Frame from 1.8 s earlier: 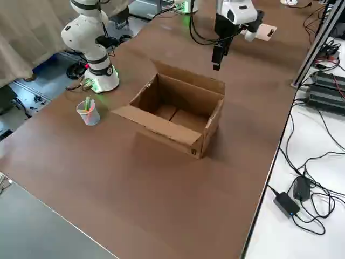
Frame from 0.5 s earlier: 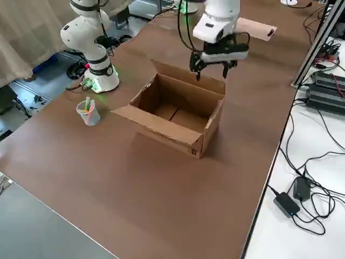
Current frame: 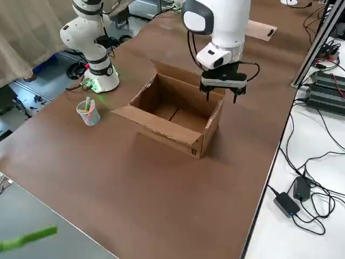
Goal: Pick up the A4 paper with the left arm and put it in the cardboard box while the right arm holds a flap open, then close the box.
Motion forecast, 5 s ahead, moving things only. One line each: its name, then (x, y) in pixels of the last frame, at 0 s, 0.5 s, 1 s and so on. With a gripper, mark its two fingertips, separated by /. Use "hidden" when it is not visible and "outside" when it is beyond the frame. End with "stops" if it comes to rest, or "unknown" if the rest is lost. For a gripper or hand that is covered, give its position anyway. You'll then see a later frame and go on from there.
brown cardboard box: (176, 111) (176, 111) (176, 111) (176, 111) (176, 111) (176, 111) (181, 101) (187, 91) (194, 78) (208, 57) (218, 47)
left gripper: (208, 101)/(234, 103) (211, 110)/(237, 114) (202, 120)/(228, 127) (200, 125)/(223, 132) (199, 129)/(218, 136) (198, 133)/(213, 139) (208, 118)/(219, 123) (218, 104)/(224, 106) (227, 88)/(230, 89) (235, 66)/(237, 67) (240, 53)/(242, 54)
right gripper: outside (271, 8)/(282, 14) (267, 17)/(278, 22) (267, 22)/(278, 27) (267, 26)/(278, 31) (268, 31)/(278, 35) (268, 32)/(276, 35) (269, 34)/(274, 36) (270, 35)/(272, 36) (270, 33)/(273, 34) (274, 20)/(277, 21)

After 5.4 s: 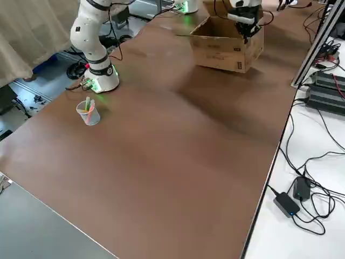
left gripper: (244, 43)/(246, 44) (244, 46)/(249, 47) (244, 48)/(251, 51) (244, 51)/(253, 54) (238, 42)/(253, 46) (232, 38)/(251, 41) (227, 37)/(249, 38) (217, 52)/(237, 47) (211, 62)/(228, 52) (210, 62)/(225, 51) (209, 61)/(223, 50)

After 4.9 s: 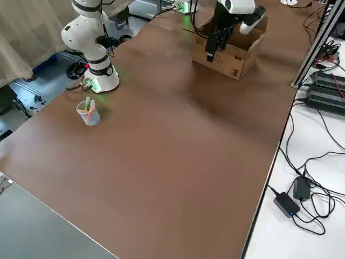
right gripper: outside outside outside outside (245, 27)/(247, 28) (243, 31)/(246, 32) (241, 37)/(244, 38) (241, 34)/(246, 36) (243, 29)/(250, 32) (244, 24)/(254, 28) outside

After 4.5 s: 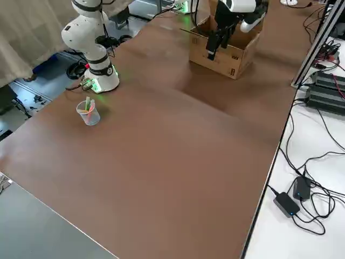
left gripper: (210, 60)/(224, 49) (207, 57)/(219, 47) (204, 54)/(215, 45) (202, 51)/(212, 44) (206, 47)/(215, 41) (211, 40)/(219, 34) (215, 35)/(223, 28) (217, 35)/(225, 28) stops
right gripper: (244, 24)/(254, 28) outside outside outside outside outside outside outside (247, 19)/(250, 21) (247, 20)/(250, 22) (246, 22)/(249, 23)

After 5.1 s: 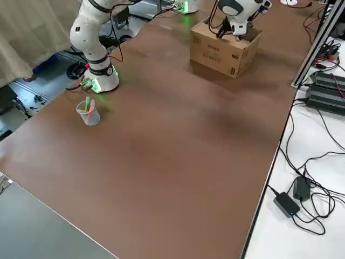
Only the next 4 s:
left gripper: (218, 38)/(227, 29) (218, 37)/(227, 29) (218, 37)/(227, 29) (220, 35)/(229, 27) (222, 32)/(231, 25) (215, 37)/(226, 28) (202, 47)/(215, 35) (192, 55)/(206, 41) (192, 57)/(206, 42)

